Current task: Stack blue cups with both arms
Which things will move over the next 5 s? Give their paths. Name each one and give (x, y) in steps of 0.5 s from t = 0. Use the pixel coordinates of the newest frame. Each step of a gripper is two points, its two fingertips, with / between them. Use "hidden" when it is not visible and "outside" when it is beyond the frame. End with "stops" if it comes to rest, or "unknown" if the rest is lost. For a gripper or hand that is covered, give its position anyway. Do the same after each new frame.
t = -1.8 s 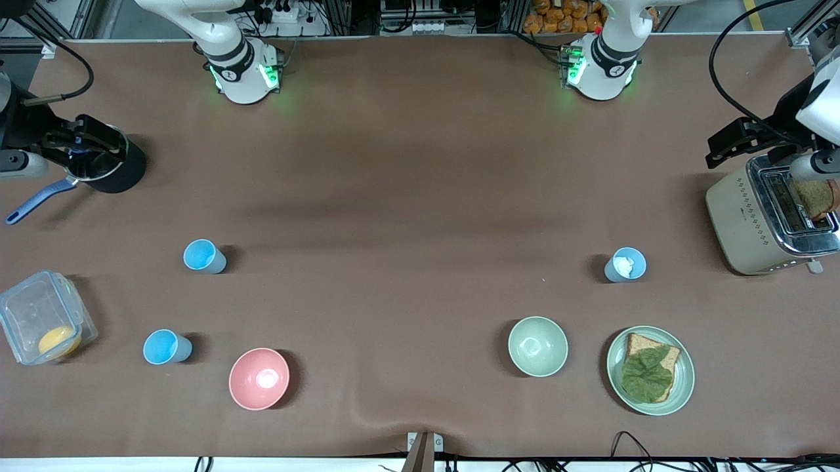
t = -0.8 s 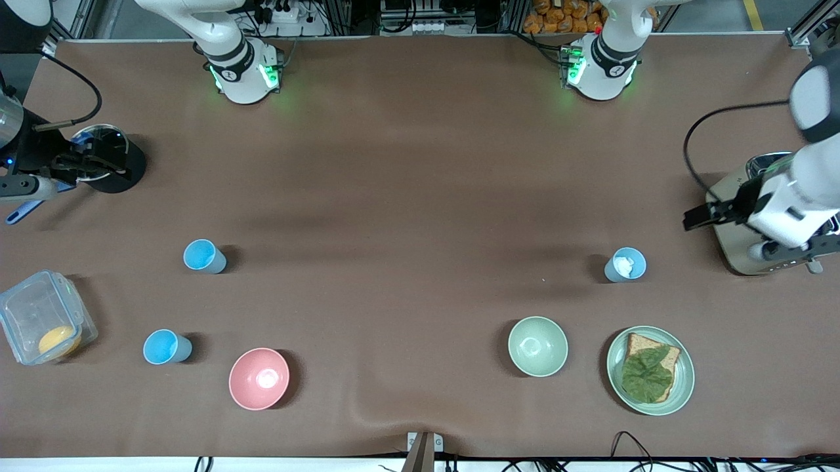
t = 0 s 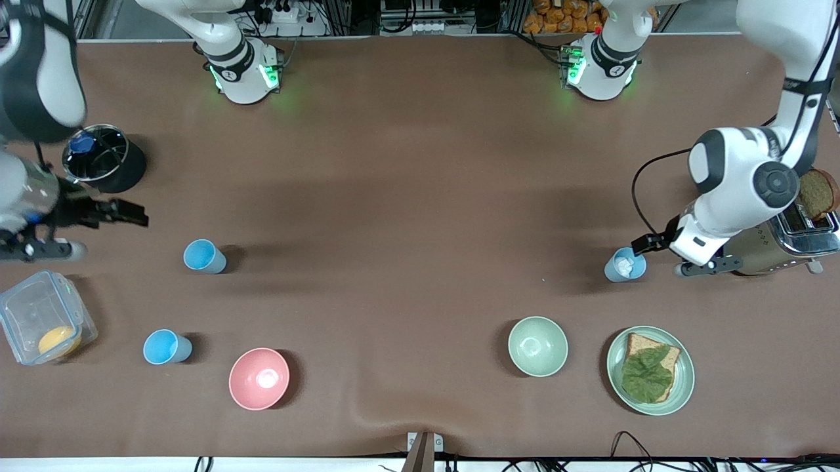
pale blue cup with white contents: (625, 265) (625, 265) (618, 262) (576, 254) (475, 223) (432, 215) hidden (413, 211) stops
blue cup: (205, 257) (205, 257) (205, 257) (205, 257) (205, 257) (205, 257) (211, 251) (262, 238) (321, 223) (355, 208) (380, 198)
robot's left gripper: (636, 254)/(671, 249) (624, 259)/(652, 255) (627, 261)/(630, 261) (589, 255)/(591, 255) (485, 221)/(487, 221) (430, 206)/(431, 206) (419, 210)/(427, 209) (418, 226)/(452, 216) (498, 231)/(538, 215) (638, 227)/(686, 214) (711, 211)/(765, 201)
robot's right gripper: (101, 224)/(146, 223) (133, 253)/(171, 254) (140, 261)/(178, 262) (148, 260)/(184, 261) (161, 255)/(195, 256) (175, 254)/(193, 255) (193, 248)/(194, 248) (239, 239)/(241, 239) (320, 214)/(321, 215) (356, 195)/(357, 195) (366, 193)/(367, 193)

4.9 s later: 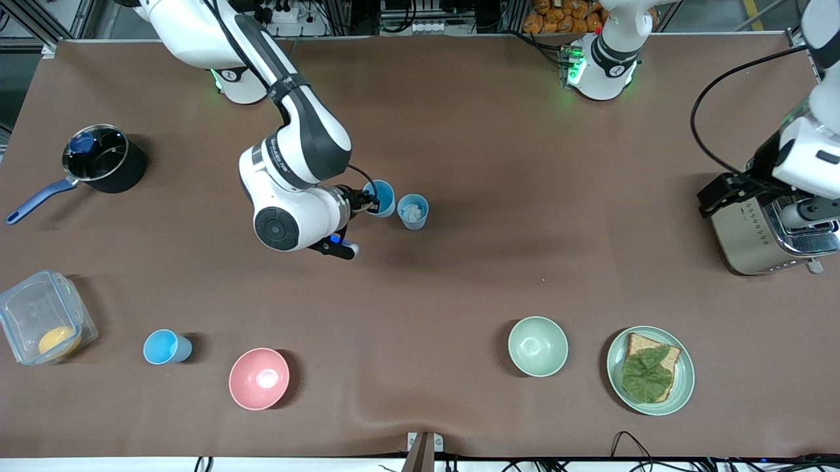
blue cup: (378, 198) (393, 195) (397, 197) (398, 197) (399, 198) (402, 200) (407, 203) stops
robot's left gripper: (705, 214)/(757, 203) (731, 195)/(788, 187) (737, 182)/(795, 174) (734, 171)/(792, 164) (726, 169)/(784, 163) stops
robot's right gripper: (365, 192)/(366, 192) (380, 188)/(381, 188) (384, 189)/(385, 189) (384, 189)/(385, 189) (385, 189)/(386, 190) (390, 193)/(391, 193) (398, 195)/(400, 195) (341, 221)/(363, 232) (234, 251)/(266, 266) (161, 257)/(197, 263) (76, 234)/(118, 236)

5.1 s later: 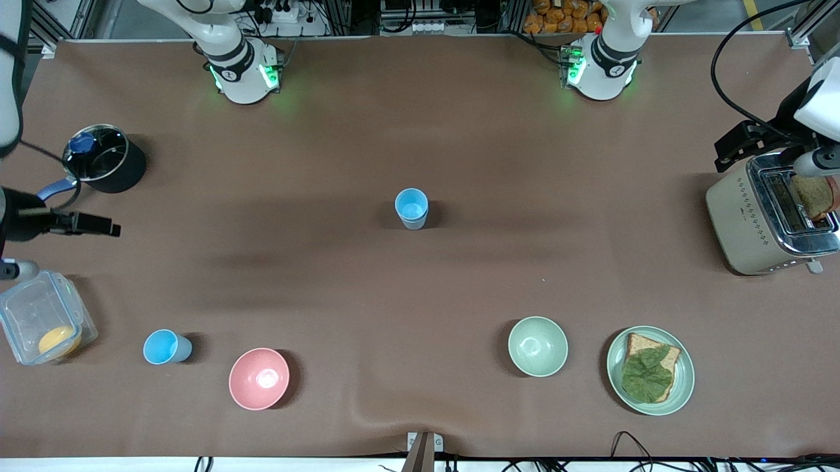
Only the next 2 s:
robot's right gripper: (75, 231)/(118, 232) (75, 200)/(130, 195) (42, 171)/(95, 170) stops

